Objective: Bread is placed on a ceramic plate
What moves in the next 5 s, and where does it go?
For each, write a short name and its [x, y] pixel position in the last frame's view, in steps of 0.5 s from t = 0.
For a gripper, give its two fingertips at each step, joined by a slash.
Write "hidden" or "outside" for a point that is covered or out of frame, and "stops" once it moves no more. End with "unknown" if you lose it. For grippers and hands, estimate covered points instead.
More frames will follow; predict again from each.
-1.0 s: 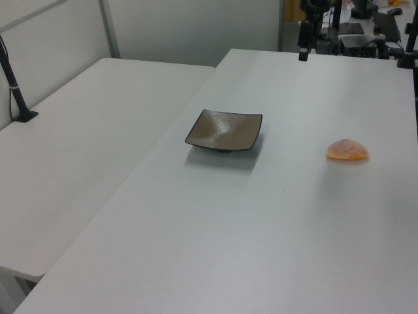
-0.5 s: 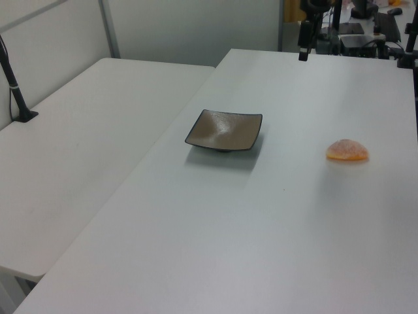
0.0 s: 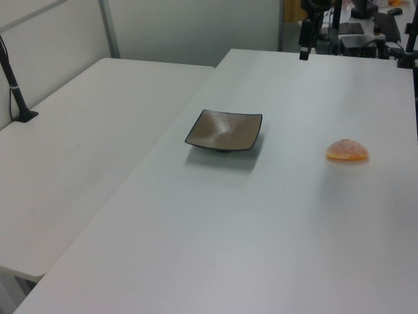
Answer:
gripper: [312, 48]/[304, 59] [333, 58]/[330, 71] [356, 83]/[362, 97] [369, 107]/[377, 121] [366, 127]/[374, 142] [361, 135]/[368, 152] [350, 138]/[357, 154] [345, 142]/[353, 159] [345, 145]/[353, 161] [347, 152]/[350, 159] [349, 155]/[350, 157]

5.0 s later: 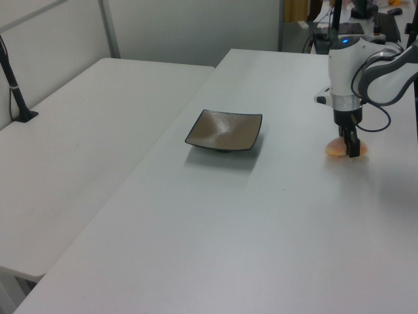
oval bread roll: [346, 147] [339, 128] [318, 96] [283, 81] [253, 94] [231, 117] [223, 125] [225, 130] stops
gripper: [349, 155]/[350, 157] [342, 140]/[342, 141] [319, 106]/[320, 107] [285, 94]/[285, 95] [250, 105]/[250, 106] [230, 127]/[230, 128] [223, 127]/[222, 136] [223, 119]/[221, 137] [220, 104]/[217, 122] [247, 63]/[242, 79] [309, 35]/[301, 47]

